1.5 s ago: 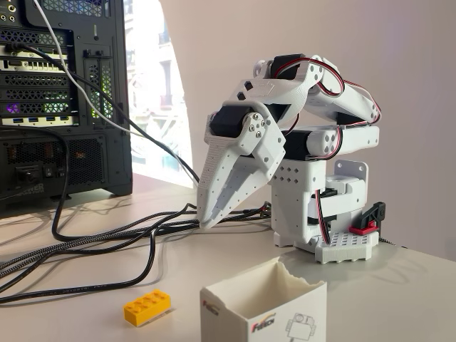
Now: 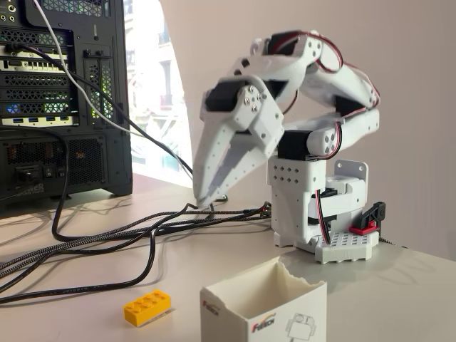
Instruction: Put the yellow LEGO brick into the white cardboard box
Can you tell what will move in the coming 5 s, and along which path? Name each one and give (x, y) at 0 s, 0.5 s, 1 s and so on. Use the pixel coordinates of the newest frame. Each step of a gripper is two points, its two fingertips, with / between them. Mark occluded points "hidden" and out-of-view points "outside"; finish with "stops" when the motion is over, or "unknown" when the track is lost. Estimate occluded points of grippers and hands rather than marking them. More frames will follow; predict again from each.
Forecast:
yellow LEGO brick: (147, 308) (147, 308) (147, 308) (147, 308) (147, 308) (147, 308) (147, 308) (147, 309) (157, 313) (145, 278) (214, 226)
gripper: (198, 200)/(198, 200) (179, 194)/(171, 190) (173, 249)/(106, 225) (170, 266)/(103, 236) (172, 292)/(122, 265) (164, 315)/(117, 285) (161, 331)/(129, 311) (165, 328)/(140, 313) (163, 322)/(149, 314) (154, 286)/(138, 280) (230, 238)/(203, 234)

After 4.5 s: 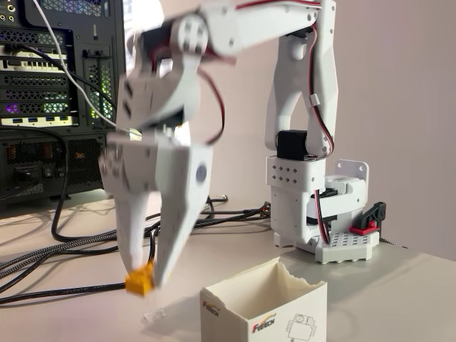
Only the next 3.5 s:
yellow LEGO brick: (145, 278) (214, 226) (266, 227) (274, 227) hidden hidden hidden hidden
gripper: (154, 286)/(138, 280) (230, 238)/(203, 234) (287, 240)/(258, 236) (285, 240)/(257, 235) (285, 238)/(231, 230) (211, 219)/(211, 219) (201, 226)/(201, 226) (198, 223)/(198, 223)

